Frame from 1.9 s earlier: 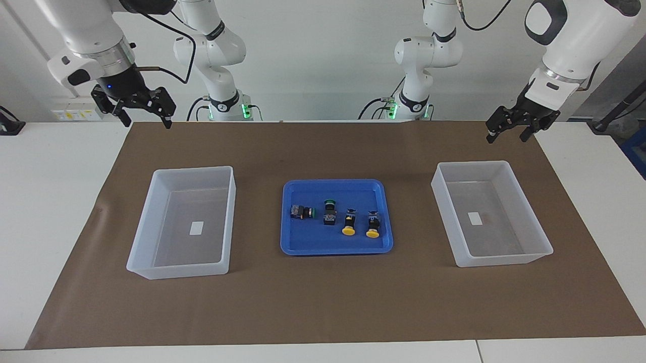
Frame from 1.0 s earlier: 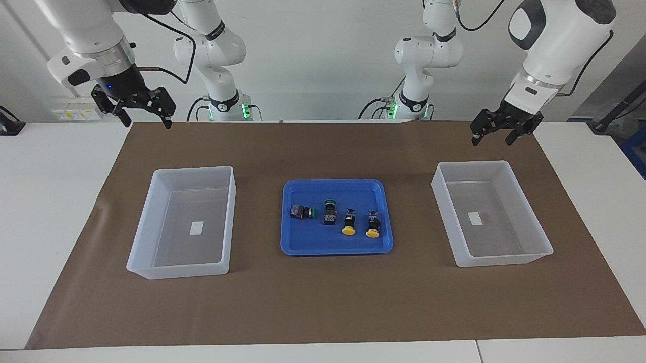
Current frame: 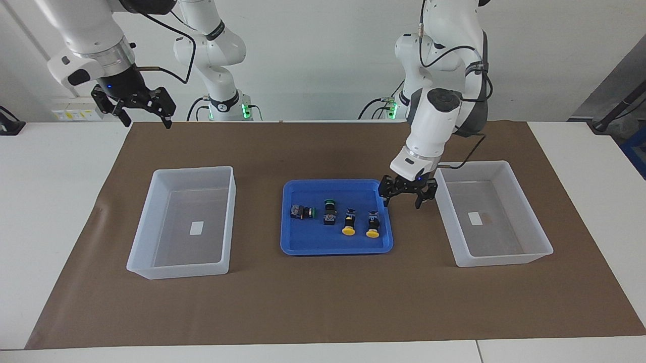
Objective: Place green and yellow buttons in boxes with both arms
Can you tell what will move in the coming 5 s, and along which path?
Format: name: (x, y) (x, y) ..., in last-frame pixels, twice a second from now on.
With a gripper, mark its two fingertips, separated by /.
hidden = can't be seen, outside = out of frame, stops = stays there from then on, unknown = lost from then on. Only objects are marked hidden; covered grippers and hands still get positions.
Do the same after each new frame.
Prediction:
yellow push button: (372, 226) (373, 226) (373, 226) (374, 226) (419, 220) (480, 214) (491, 225) (476, 236) stops
robot's left gripper: (386, 206)/(415, 207) (360, 215)/(388, 218) (360, 218)/(382, 221) (361, 223)/(378, 225) (396, 221)/(407, 221) (481, 210)/(491, 209) (480, 223)/(490, 222) (475, 228)/(504, 228) (463, 210)/(495, 212) (408, 207)/(439, 211) (385, 209)/(415, 213)
robot's right gripper: (129, 124)/(167, 126) (129, 124)/(167, 126) (129, 124)/(167, 126) (129, 123)/(167, 125) (132, 118)/(171, 119) (184, 177)/(221, 177) (285, 206)/(316, 210) (320, 206)/(347, 208) (321, 208)/(343, 209) (322, 212)/(341, 213) (324, 213)/(335, 214)

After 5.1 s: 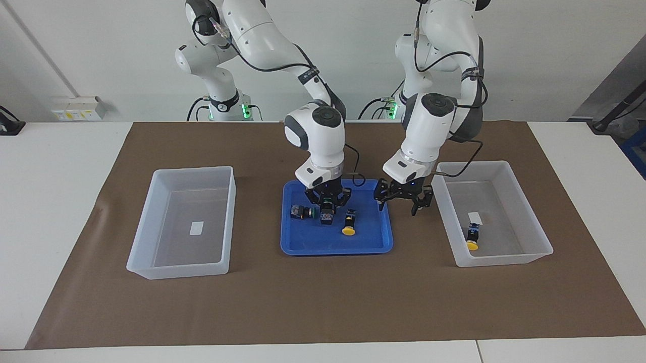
yellow push button: (349, 223) (349, 223) (349, 223) (386, 221) (455, 216) (501, 226) (490, 241) stops
green push button: (327, 211) (258, 210) (180, 228) (174, 234) stops
robot's left gripper: (382, 210)/(412, 214) (351, 216)/(379, 221) (337, 218)/(362, 223) (361, 225)/(371, 226) (453, 215)/(464, 215) (499, 227)/(510, 227) (486, 238)/(505, 238) (489, 215)/(521, 216) (488, 174)/(521, 174) (505, 158)/(540, 158) (504, 154)/(537, 154)
robot's right gripper: (322, 212)/(334, 213) (258, 207)/(271, 209) (174, 226)/(188, 227) (168, 235)/(181, 235) (162, 235)/(187, 235) (182, 222)/(217, 217) (251, 214)/(276, 196) (280, 224)/(296, 205) (292, 219)/(305, 200) (292, 218)/(302, 203) (299, 218)/(304, 209)

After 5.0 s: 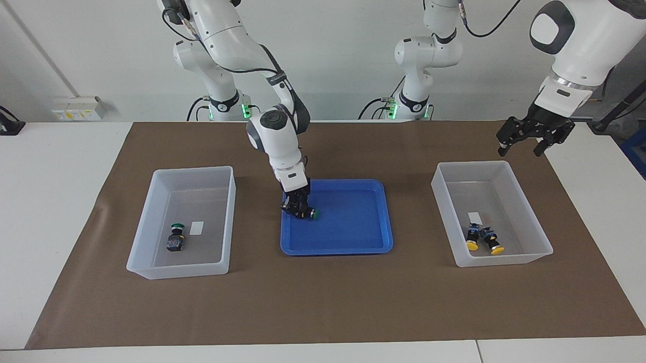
green push button: (305, 212) (281, 210) (194, 208) (193, 208) (200, 214) stops
robot's left gripper: (504, 154)/(537, 153) (503, 153)/(536, 153) (496, 145)/(528, 145) stops
robot's right gripper: (299, 218)/(305, 209) (273, 216)/(283, 208) (186, 210)/(200, 205) (187, 207)/(200, 203) (186, 212)/(208, 207) (171, 213)/(203, 210) (184, 194)/(216, 195) (148, 149)/(184, 154) (113, 136)/(147, 142) (117, 135)/(154, 137) (120, 132)/(158, 133)

